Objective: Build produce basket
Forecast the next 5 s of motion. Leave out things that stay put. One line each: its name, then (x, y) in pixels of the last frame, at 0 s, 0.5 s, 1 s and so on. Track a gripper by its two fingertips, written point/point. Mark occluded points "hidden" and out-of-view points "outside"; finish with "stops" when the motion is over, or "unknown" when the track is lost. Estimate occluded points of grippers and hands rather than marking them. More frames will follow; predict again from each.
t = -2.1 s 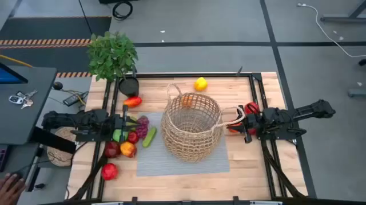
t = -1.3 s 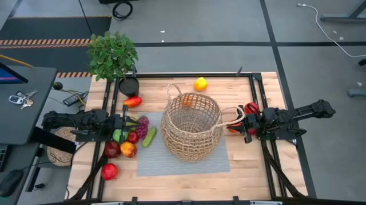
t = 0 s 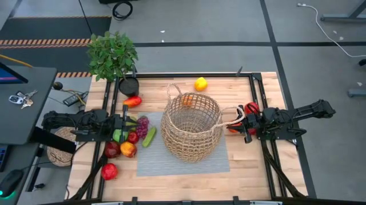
robot's right gripper: (226, 127)/(226, 125) (227, 124)/(226, 122) (231, 100)/(232, 98) (226, 112)/(226, 110) (228, 118)/(228, 117) (229, 127)/(230, 125) (229, 134)/(230, 132) (233, 138)/(234, 135) (233, 139)/(235, 128) (231, 139)/(235, 124) (231, 139)/(235, 124)

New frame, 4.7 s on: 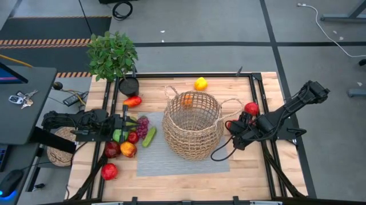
robot's right gripper: (231, 139)/(235, 124) (231, 139)/(235, 124) (231, 139)/(235, 124) (231, 139)/(235, 124) (233, 138)/(237, 124) (232, 134)/(238, 120) (232, 133)/(238, 120) (234, 132)/(240, 119) (233, 129)/(240, 117) (231, 128)/(239, 117) (230, 130)/(238, 121)

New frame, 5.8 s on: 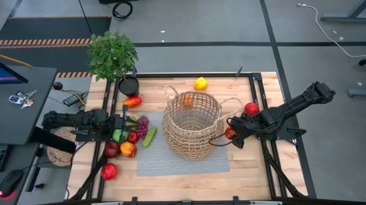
red tomato: (232, 133) (224, 144) (217, 135) (215, 123) (213, 111) (213, 101) (214, 97) (213, 96) (204, 99) (196, 101) (189, 106)
robot's right gripper: (229, 139)/(233, 129) (225, 153)/(222, 141) (218, 145)/(212, 130) (216, 131)/(211, 114) (212, 117)/(211, 100) (210, 108)/(213, 94) (212, 100)/(214, 91) (211, 101)/(214, 92) (207, 103)/(209, 89) (196, 107)/(196, 91) (186, 114)/(184, 100)

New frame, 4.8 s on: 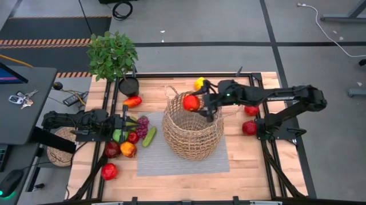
red tomato: (191, 103) (186, 112) (185, 118) (190, 121) stops
robot's right gripper: (191, 111)/(189, 97) (183, 119)/(179, 107) (186, 130)/(181, 119) (194, 133)/(188, 122) (193, 131)/(187, 118) (193, 109)/(190, 94) (217, 87)/(223, 75) (205, 84)/(209, 73) (197, 88)/(199, 77) (197, 90)/(197, 78) (199, 92)/(198, 80)

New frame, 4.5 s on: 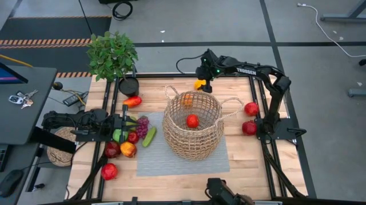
yellow bell pepper: (200, 84) (201, 84) (202, 84) (205, 85) (207, 85) (203, 80) (194, 75) (191, 85) (189, 95) stops
robot's right gripper: (197, 90)/(197, 78) (199, 92)/(198, 80) (202, 92)/(198, 80) (204, 94)/(200, 83) (206, 92)/(203, 82) (203, 88)/(201, 78) (190, 76)/(192, 68) (187, 90)/(188, 81) (185, 99)/(186, 88) stops

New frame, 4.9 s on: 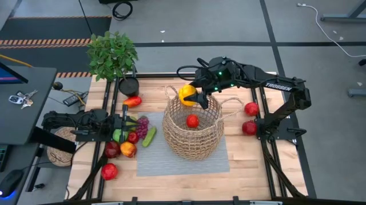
yellow bell pepper: (188, 95) (190, 91) (190, 93) (192, 87) (191, 83) (191, 85) (190, 83) (188, 81) (187, 79) (188, 87) (187, 105)
robot's right gripper: (184, 99)/(186, 89) (186, 94)/(187, 82) (187, 99)/(187, 85) (191, 96)/(186, 83) (193, 91)/(185, 85) (194, 93)/(185, 88) (189, 100)/(182, 89) (188, 100)/(182, 84) (183, 81)/(186, 72) (183, 87)/(189, 80) (183, 112)/(186, 102)

